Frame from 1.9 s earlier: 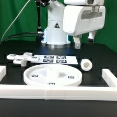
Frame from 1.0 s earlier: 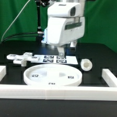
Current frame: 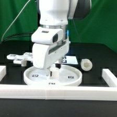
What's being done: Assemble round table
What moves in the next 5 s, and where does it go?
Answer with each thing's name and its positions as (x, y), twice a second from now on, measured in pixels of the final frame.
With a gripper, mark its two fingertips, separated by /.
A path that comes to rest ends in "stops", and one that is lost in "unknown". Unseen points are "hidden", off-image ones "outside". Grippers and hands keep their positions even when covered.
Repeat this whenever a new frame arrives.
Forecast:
white round tabletop: (53, 76) (54, 76) (57, 76) (69, 78) (77, 79) stops
gripper: (49, 76)/(57, 69) (50, 75)/(55, 70) (51, 75)/(56, 70) (65, 77)/(69, 73) (75, 79)/(78, 74) (74, 80)/(78, 72) (73, 64)/(82, 58) (79, 59)/(91, 55) (77, 59)/(92, 57) (77, 58)/(95, 58) (77, 60)/(94, 60)

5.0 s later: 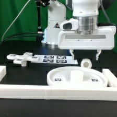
white cylindrical table leg: (86, 64) (86, 64) hidden hidden hidden (86, 52) (87, 51) (88, 52) (88, 53) (85, 55) (82, 56)
gripper: (77, 60)/(94, 60) (75, 60)/(93, 61) (77, 60)/(94, 61) (78, 65)/(95, 66) (81, 67)/(92, 68) (81, 60)/(92, 60) (81, 53)/(92, 52) (83, 53)/(94, 51) (82, 53)/(95, 52) (81, 52)/(93, 51) (77, 49)/(90, 49)

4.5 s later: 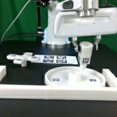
white cylindrical table leg: (85, 55) (82, 56) (80, 57) (77, 58) (78, 59) (78, 61) (78, 62) stops
gripper: (81, 52)/(93, 51) (77, 49)/(90, 49) (71, 50)/(83, 50) (71, 52)/(83, 51) (74, 53)/(86, 53) (74, 56)/(86, 55) (71, 57)/(88, 56) (68, 49)/(87, 49) (69, 47)/(88, 47) (70, 51)/(89, 49) (70, 54)/(88, 52)

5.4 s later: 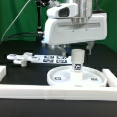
gripper: (68, 57)/(85, 54) (71, 58)/(82, 56) (71, 58)/(83, 56) (70, 57)/(83, 57) (72, 57)/(81, 59) (76, 57)/(81, 59) (74, 55)/(87, 58) (72, 56)/(91, 57) (68, 58)/(89, 56) (69, 59)/(87, 55) (73, 60)/(86, 55)

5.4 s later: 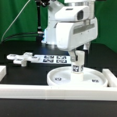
gripper: (75, 61)/(84, 55) (80, 62)/(80, 56) (81, 62)/(75, 56) (79, 61)/(75, 58) (77, 61)/(76, 58) (74, 61)/(80, 58) (73, 60)/(83, 58) (72, 60)/(84, 59) (72, 59)/(84, 60) (74, 59)/(84, 61) (72, 58)/(88, 61)

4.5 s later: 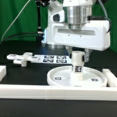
gripper: (74, 59)/(84, 61) (72, 58)/(88, 61) (71, 59)/(91, 60) (72, 61)/(91, 59) (73, 62)/(89, 59) (77, 63)/(86, 58) (80, 65)/(82, 59) (81, 66)/(78, 60) (81, 65)/(76, 60) (80, 65)/(77, 61) (77, 65)/(81, 61)

